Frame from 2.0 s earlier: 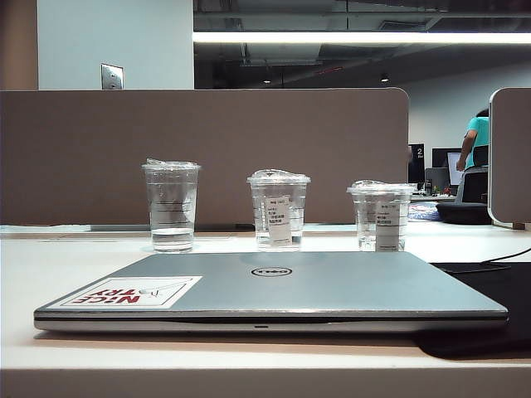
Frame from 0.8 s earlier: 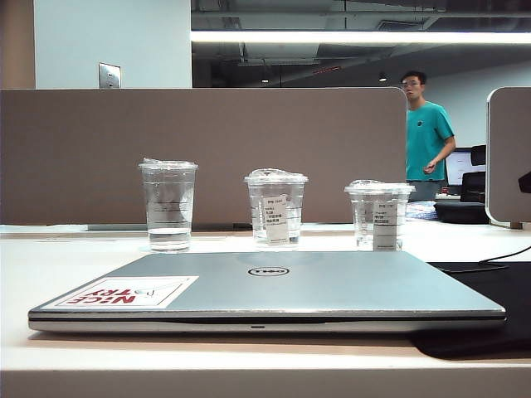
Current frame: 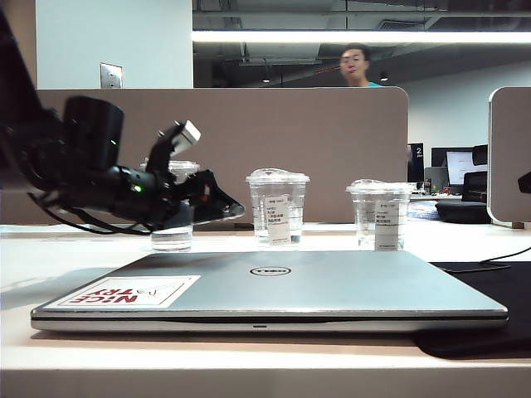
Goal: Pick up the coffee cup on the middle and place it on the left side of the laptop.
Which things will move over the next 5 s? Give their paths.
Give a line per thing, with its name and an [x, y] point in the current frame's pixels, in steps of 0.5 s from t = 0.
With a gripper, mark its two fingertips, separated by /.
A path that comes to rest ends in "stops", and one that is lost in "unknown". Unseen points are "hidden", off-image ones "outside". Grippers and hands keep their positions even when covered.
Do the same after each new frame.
clear lidded plastic coffee cup with label: [278, 210] [278, 210] [282, 209] [287, 208] [285, 208] [284, 208] [285, 193] [259, 166] [211, 153] [108, 171] [70, 210]
robot's left gripper: [214, 215]/[246, 209] [253, 222]/[279, 214] [271, 224]/[296, 217] [278, 223]/[306, 217] [278, 213]/[306, 207] [282, 213]/[303, 207] [283, 200]/[303, 193] [258, 167]/[277, 157] [209, 155]/[228, 146] [106, 172]/[130, 164] [64, 210]/[92, 203]
robot's right gripper: outside outside outside outside outside outside outside [529, 174]/[529, 174] [503, 172]/[503, 172] [503, 173]/[503, 173] [502, 185]/[502, 185]

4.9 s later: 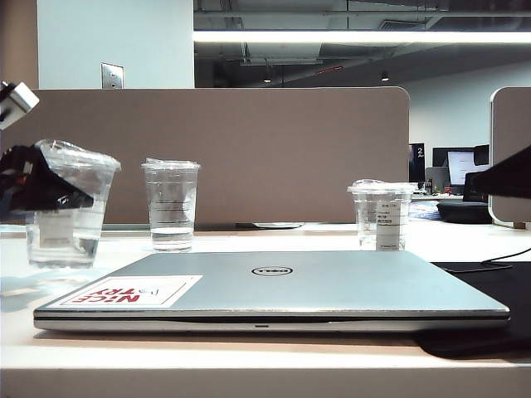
clear lidded plastic coffee cup with label: [71, 206] [66, 225] [70, 225] [70, 225] [61, 225] stops
robot's left gripper: [65, 205]/[92, 199] [61, 227]/[90, 221] [59, 233]/[93, 226] [54, 222]/[92, 212] [5, 192]/[47, 175] outside/[19, 152] outside outside outside outside outside
robot's right gripper: [502, 180]/[502, 180] [485, 196]/[485, 196] [485, 196]/[485, 196] [485, 194]/[485, 194] [487, 163]/[487, 163] [491, 149]/[491, 149] outside outside outside stops

